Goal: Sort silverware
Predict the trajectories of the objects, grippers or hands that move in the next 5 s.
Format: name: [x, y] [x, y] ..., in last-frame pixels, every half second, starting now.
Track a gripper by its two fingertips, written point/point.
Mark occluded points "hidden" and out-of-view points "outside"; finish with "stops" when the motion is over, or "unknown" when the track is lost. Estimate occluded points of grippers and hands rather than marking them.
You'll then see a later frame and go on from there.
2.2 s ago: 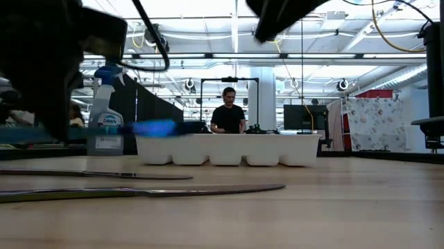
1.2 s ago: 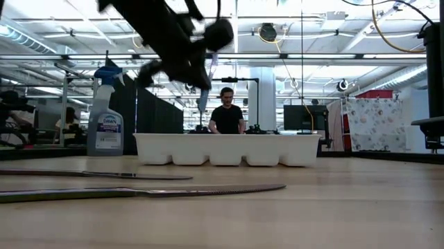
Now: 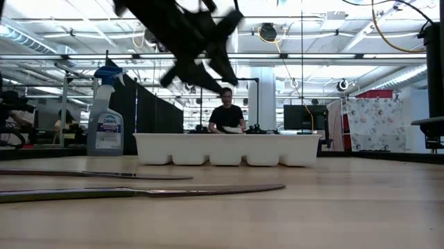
iridescent table knife: [87, 174] [87, 174] [87, 174] [86, 174] [70, 175] [43, 178] [52, 175] [55, 176] [60, 175] [62, 175] [65, 175]
robot's left gripper: [228, 95]/[240, 88] [139, 92]/[138, 87] [61, 133]/[48, 137] [50, 159]/[38, 167] [28, 171]/[10, 175] [52, 150]/[43, 149] [55, 150]/[39, 151] [39, 163]/[21, 170] [58, 174]/[42, 181] [87, 171]/[77, 175] [81, 172]/[61, 178]
robot's right gripper: outside outside [284, 40]/[272, 54] [283, 26]/[269, 43] [284, 29]/[269, 45] [284, 30]/[269, 45] [281, 31]/[268, 47] [277, 30]/[266, 47] [277, 30]/[266, 47] [276, 28]/[265, 45] [273, 13]/[262, 34]

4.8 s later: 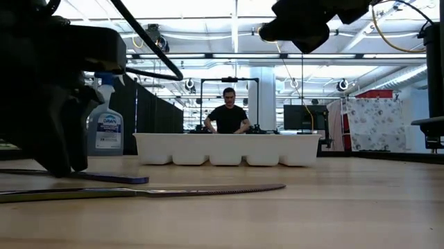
iridescent table knife: [62, 175] [68, 175] [75, 175] [78, 175] [82, 175] [85, 175] [85, 175] [85, 175] [87, 175] stops
robot's left gripper: [80, 173]/[63, 178] [86, 173]/[81, 175] [93, 181]/[81, 186] [90, 185]/[89, 185] [93, 177]/[92, 178] [102, 165]/[101, 165] [98, 169]/[90, 172] [106, 177]/[93, 184] [98, 186]/[94, 188] [102, 186]/[100, 187] [105, 182]/[103, 183]
robot's right gripper: [274, 17]/[262, 37] [274, 14]/[261, 33] [274, 14]/[262, 34] [274, 14]/[261, 33] [274, 15]/[262, 34] [274, 15]/[262, 34] [222, 69]/[219, 80] [202, 110]/[204, 115] [200, 109]/[203, 115] [164, 67]/[176, 81] [173, 123]/[185, 130]

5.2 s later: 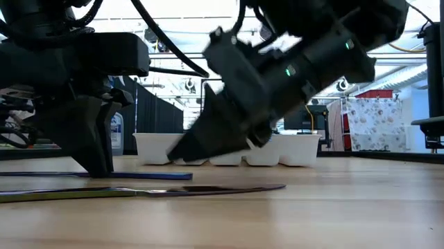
iridescent table knife: [90, 175] [91, 174] [93, 173] [94, 170] [94, 167] [98, 159] [108, 142] [165, 63] [239, 96] [245, 110] [251, 123]
robot's left gripper: [106, 180]/[104, 181] [107, 179]/[106, 180] [111, 174]/[110, 174] [114, 172]/[112, 173] [117, 169]/[115, 170] [120, 163]/[119, 164] [142, 71]/[141, 70] [149, 40]/[153, 37] [156, 30]/[162, 26] [164, 23]/[170, 18] [165, 23]/[171, 17]
robot's right gripper: [171, 151]/[184, 155] [169, 167]/[182, 167] [170, 170]/[182, 169] [169, 183]/[181, 182] [174, 189]/[177, 188] [172, 182]/[172, 182] [175, 152]/[175, 152] [212, 65]/[212, 65] [263, 85]/[263, 85] [278, 111]/[278, 111] [280, 114]/[280, 114]

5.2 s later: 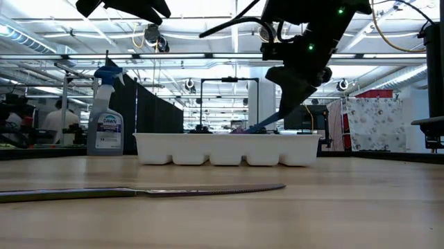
iridescent table knife: [254, 129] [250, 118] [251, 117] [249, 119] [237, 117] [235, 118] [241, 119] [241, 117] [235, 116] [233, 114] [224, 109]
white cutlery tray: [227, 149] [227, 149] [227, 149] [227, 149] [217, 149] [208, 149] [205, 149] [205, 149] [205, 149] [205, 149] [197, 149]
robot's left gripper: [165, 23]/[171, 17] [165, 23]/[171, 17] [167, 21]/[173, 15] [166, 21]/[173, 15] [166, 22]/[173, 16] [166, 22]/[172, 16] [166, 22]/[173, 16] [167, 20]/[173, 14] [178, 8]/[184, 1] stops
robot's right gripper: [281, 116]/[281, 116] [280, 106]/[280, 106] [280, 103]/[280, 103] [272, 103]/[273, 103] [254, 96]/[255, 96] [248, 94]/[249, 95] [270, 103]/[270, 103] [264, 98]/[264, 98] [264, 98]/[264, 98] [257, 95]/[258, 95] [239, 85]/[240, 86]

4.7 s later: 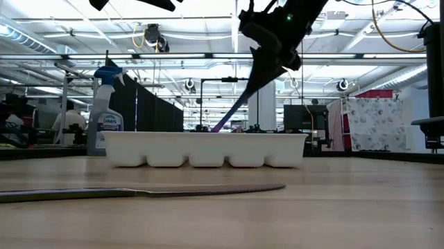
iridescent table knife: [231, 112] [219, 107] hidden hidden hidden hidden hidden hidden hidden hidden hidden
white cutlery tray: [205, 149] [191, 149] [191, 149] [191, 149] [191, 149] [191, 149] [191, 149] [246, 149] [257, 150] [260, 149] [254, 149]
robot's left gripper: [178, 8]/[184, 1] [178, 8]/[184, 1] [178, 8]/[184, 1] [178, 9]/[184, 2] [156, 43]/[163, 37] stops
robot's right gripper: [250, 92]/[251, 92] [235, 81]/[237, 83] [218, 62]/[222, 68] [234, 108]/[237, 110] [259, 118]/[263, 116] [259, 123]/[266, 122] [257, 143]/[264, 142] [269, 150]/[270, 150] [279, 150]/[279, 150] [280, 147]/[280, 147] [282, 148]/[282, 148]

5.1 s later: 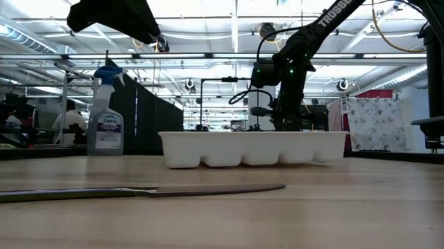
robot's left gripper: [154, 42]/[160, 36] [149, 38]/[154, 31] [145, 35]/[150, 28] [143, 33]/[147, 26] [81, 46]/[68, 30] [58, 184]/[44, 186] [67, 185]/[54, 188] [39, 204]/[23, 210] [35, 212]/[35, 212] [39, 198]/[39, 198] [47, 193]/[47, 193]
robot's right gripper: [281, 147]/[282, 147] [282, 148]/[283, 148] [280, 145]/[289, 145] [268, 78]/[277, 83] outside [322, 27]/[314, 44] [304, 71]/[299, 79] [288, 64]/[285, 75] [274, 52]/[273, 67] stops

